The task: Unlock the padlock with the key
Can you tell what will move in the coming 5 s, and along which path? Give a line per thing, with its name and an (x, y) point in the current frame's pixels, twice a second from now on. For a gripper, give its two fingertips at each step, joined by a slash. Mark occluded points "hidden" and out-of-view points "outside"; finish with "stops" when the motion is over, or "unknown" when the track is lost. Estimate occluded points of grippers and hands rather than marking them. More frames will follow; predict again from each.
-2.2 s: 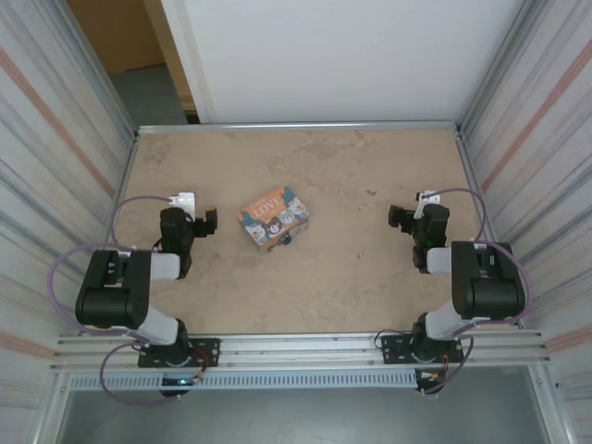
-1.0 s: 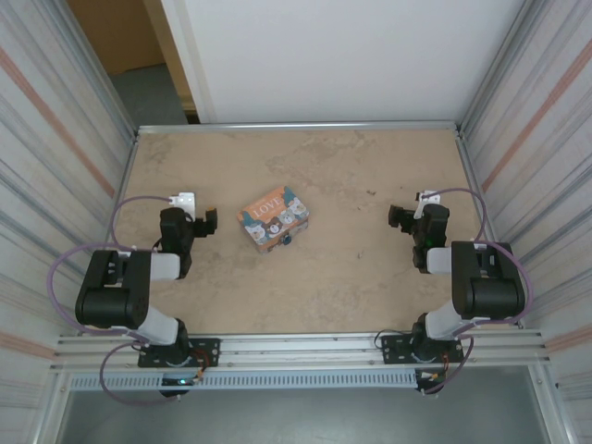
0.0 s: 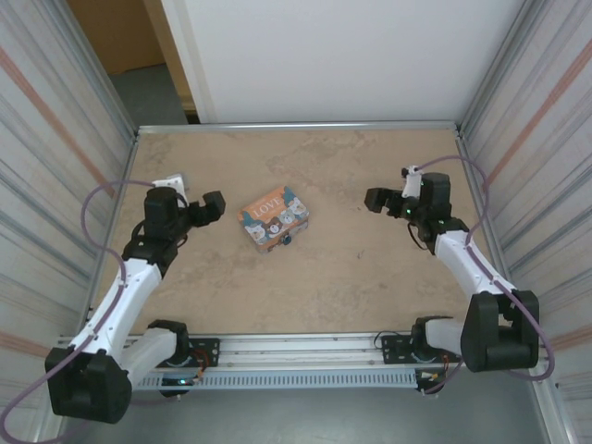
orange LOVE box: (273, 220) (273, 220) (273, 220) (276, 217) (282, 212) (289, 209) stops
robot's left gripper: (189, 204)/(219, 197) (243, 234)/(272, 232) (242, 242)/(266, 229) (253, 236)/(274, 220) (255, 222)/(276, 206) (263, 204)/(284, 190) (248, 199)/(269, 184) (231, 214)/(253, 201) (228, 227)/(251, 215) stops
robot's right gripper: (369, 194)/(395, 197) (324, 213)/(348, 212) (299, 215)/(321, 215) (289, 212)/(308, 213) (295, 219)/(312, 219) (296, 228)/(315, 228) (309, 226)/(333, 226) (347, 239)/(369, 239) (354, 254)/(366, 253) (356, 255)/(362, 254) (358, 255)/(361, 255)

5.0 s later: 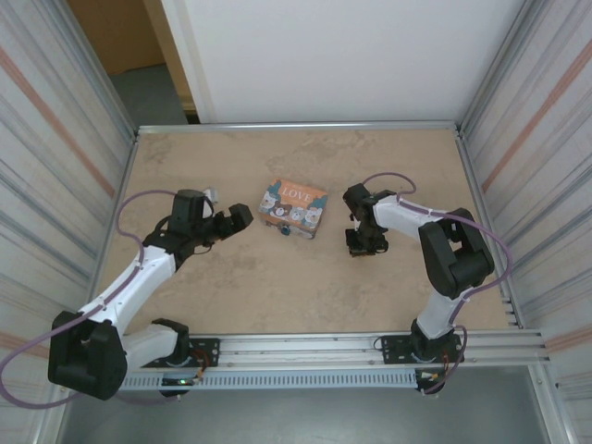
small metal key: (359, 255) hidden hidden hidden hidden hidden hidden (316, 227) (295, 215) stops
robot's left gripper: (226, 229)/(250, 217) (227, 228)/(251, 216) (246, 213)/(266, 204) (271, 210)/(288, 206) (305, 220)/(317, 221) (316, 227)/(324, 228) (321, 227)/(322, 227) (315, 221)/(315, 221) (291, 214)/(291, 214) stops
robot's right gripper: (358, 255)/(361, 255) (359, 252)/(359, 252) (340, 226)/(340, 226) (324, 238)/(324, 238) (325, 242)/(325, 242) (324, 238)/(324, 238) (323, 233)/(323, 233) (323, 240)/(332, 218) (330, 215)/(341, 204) (307, 221)/(312, 215) (301, 223)/(305, 218)

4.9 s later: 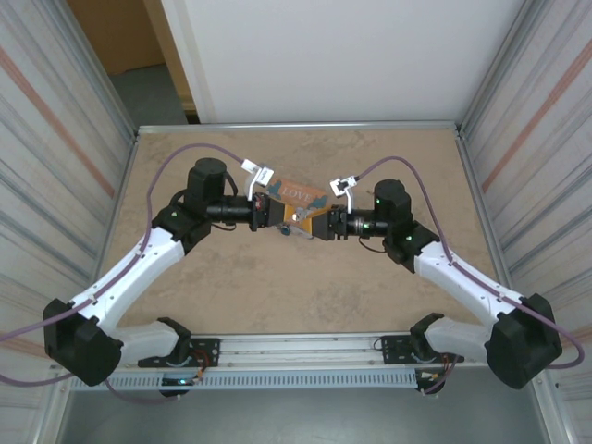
robot's left gripper: (294, 212)/(294, 212) (294, 213)/(294, 213) (294, 214)/(294, 214) (295, 215)/(295, 215) (295, 215)/(295, 215) (286, 210)/(293, 216) (258, 229)/(273, 234) (258, 245)/(274, 248) (260, 238)/(277, 241) (262, 233)/(278, 234) (269, 236)/(284, 237)
robot's right gripper: (302, 223)/(307, 219) (297, 220)/(300, 217) (296, 221)/(298, 219) (295, 221)/(296, 220) (296, 221)/(296, 221) (302, 223)/(302, 223) (314, 228)/(314, 228) (309, 221)/(309, 221) (302, 210)/(302, 210) stops

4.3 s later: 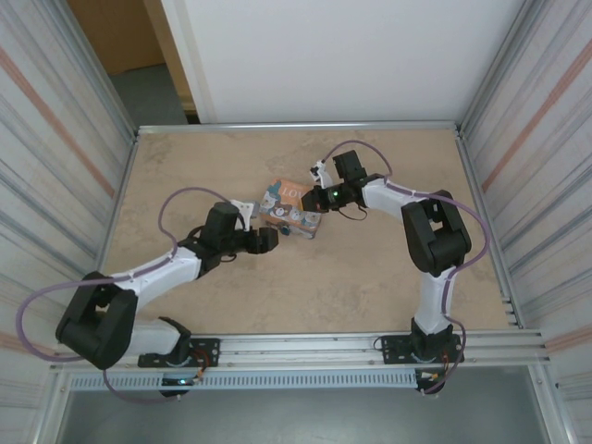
small metal key: (299, 205) (299, 206) (299, 206) (299, 206) (299, 206) (299, 206) (297, 207) (299, 210) (312, 228) (314, 252) (307, 247)
robot's left gripper: (261, 235)/(278, 237) (266, 235)/(281, 235) (280, 232)/(294, 234) (282, 230)/(294, 232) (290, 234)/(301, 235) (289, 232)/(299, 231) (288, 231)/(297, 229) (289, 231)/(294, 229) (290, 237)/(295, 236) stops
robot's right gripper: (299, 207)/(299, 207) (300, 208)/(300, 208) (300, 208)/(300, 208) (300, 208)/(300, 208) (300, 208)/(300, 208) (300, 208)/(300, 208) (299, 209)/(299, 209) (299, 212)/(299, 212) (313, 230)/(313, 230) (317, 255)/(317, 255) (311, 252)/(311, 252)

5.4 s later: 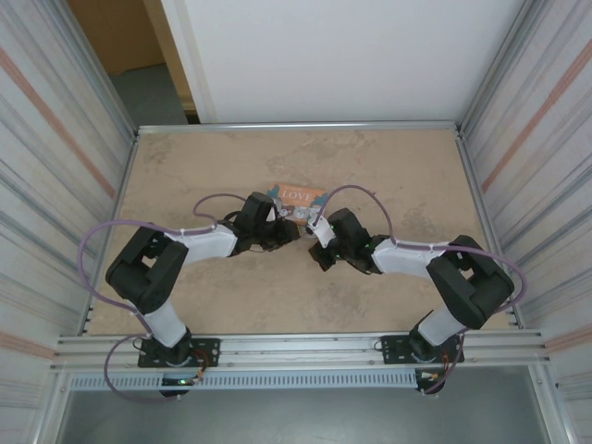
small metal key: (305, 243) (304, 240) (303, 236) (302, 234) (302, 232) (303, 229) (304, 226) (304, 223) (304, 221) (306, 221) (308, 227)
robot's left gripper: (295, 238)/(299, 236) (296, 236)/(301, 234) (296, 236)/(301, 234) (297, 236)/(301, 234) (297, 235)/(301, 232) (297, 233)/(301, 230) (299, 229)/(303, 227) (299, 229)/(303, 226) (300, 225)/(304, 222) (304, 225)/(308, 222) (301, 234)/(308, 229)
robot's right gripper: (310, 250)/(310, 250) (310, 248)/(310, 248) (308, 242)/(308, 242) (307, 240)/(307, 240) (307, 239)/(307, 239) (306, 237)/(306, 237) (307, 233)/(307, 233) (306, 232)/(306, 232) (304, 225)/(304, 225) (308, 225)/(308, 225) (308, 233)/(308, 233)

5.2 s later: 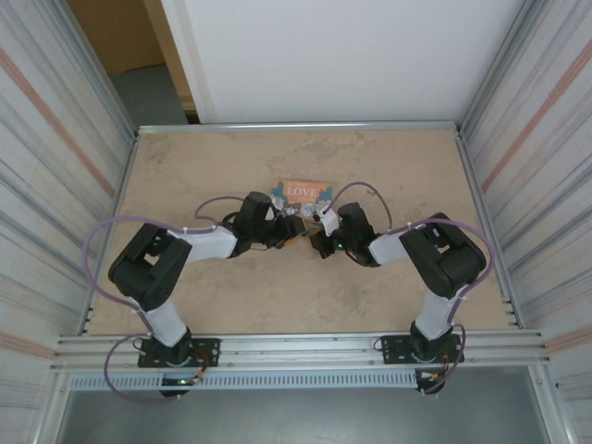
orange LOVE box: (302, 204) (301, 207) (300, 209) (299, 210) (298, 211) (301, 210) (303, 210) (302, 212) (301, 216) stops
small blue padlock: (302, 230) (302, 233) (302, 235) (299, 237) (297, 238) (298, 238) (299, 238) (297, 239) (294, 236) stops
small metal key: (307, 233) (309, 239) (308, 241) (305, 243) (302, 244) (302, 244) (302, 245) (299, 244) (297, 243) (296, 242) hidden
robot's left gripper: (297, 236)/(306, 230) (266, 240)/(275, 231) (266, 244)/(274, 235) (279, 248)/(286, 239) (291, 244)/(294, 237) (298, 238)/(300, 233) (300, 236)/(300, 234) (296, 237)/(297, 235) (294, 235)/(295, 233) stops
robot's right gripper: (309, 237)/(309, 237) (310, 239)/(310, 239) (309, 242)/(309, 242) (305, 244)/(305, 244) (301, 246)/(301, 246) (301, 244)/(301, 244) (301, 238)/(307, 240) (317, 228)/(328, 225) (313, 243)/(325, 226) (310, 266)/(315, 243) (303, 258)/(306, 243)

